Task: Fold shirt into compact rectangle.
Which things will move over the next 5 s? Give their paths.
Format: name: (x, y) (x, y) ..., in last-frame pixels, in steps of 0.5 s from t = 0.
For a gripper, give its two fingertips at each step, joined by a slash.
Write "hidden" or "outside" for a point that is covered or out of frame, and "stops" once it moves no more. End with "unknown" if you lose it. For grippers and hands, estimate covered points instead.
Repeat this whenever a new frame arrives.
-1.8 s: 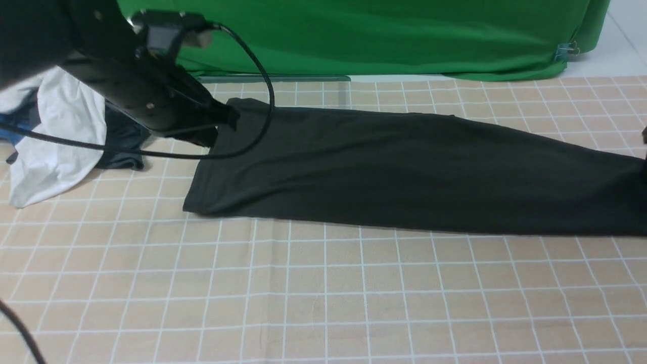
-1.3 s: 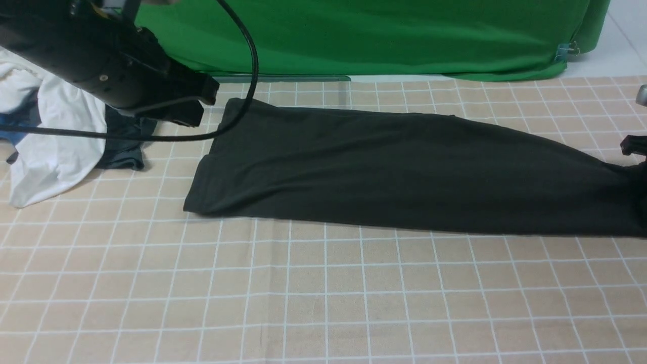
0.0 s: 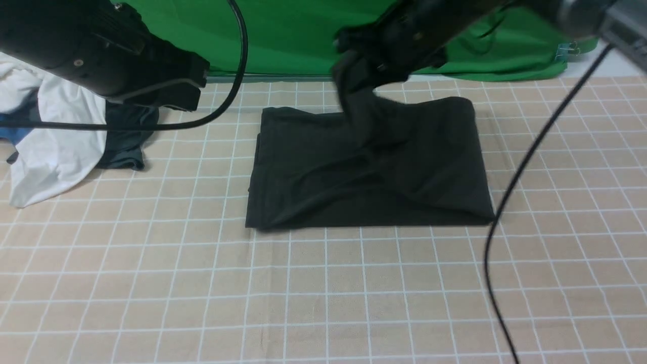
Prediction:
dark gray shirt: (371, 167) (366, 167) (362, 168) (361, 168) (361, 169) (359, 169) (359, 169) (359, 169) (359, 169) (363, 175) (385, 205)
robot's left gripper: (196, 105)/(197, 105) (197, 105)/(198, 105) (196, 110)/(198, 110) (197, 112)/(198, 112) (196, 115)/(198, 115) (197, 114)/(198, 114) (198, 153)/(200, 153) (224, 205)/(251, 209) (242, 227)/(268, 231) (253, 232)/(255, 233) (237, 220)/(238, 220)
robot's right gripper: (346, 82)/(354, 83) (268, 101)/(286, 106) (327, 98)/(333, 97) (323, 184)/(325, 183) (295, 155)/(298, 154) (292, 186)/(294, 186) (488, 131)/(491, 131) (483, 181)/(510, 179) (460, 173)/(493, 169) (445, 215)/(474, 214) (490, 234)/(496, 233)

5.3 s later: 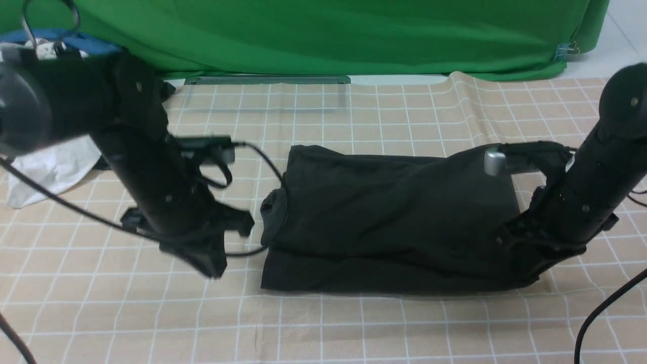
robot's left gripper: (220, 274)/(222, 274) (194, 234)/(204, 236) (85, 256)/(87, 257) (39, 251)/(41, 251) (38, 254)/(40, 255) (25, 251)/(27, 252) (24, 294)/(26, 294) (29, 313)/(31, 313) stops
robot's right gripper: (516, 272)/(524, 271) (574, 221)/(578, 220) outside outside outside outside outside outside outside outside outside

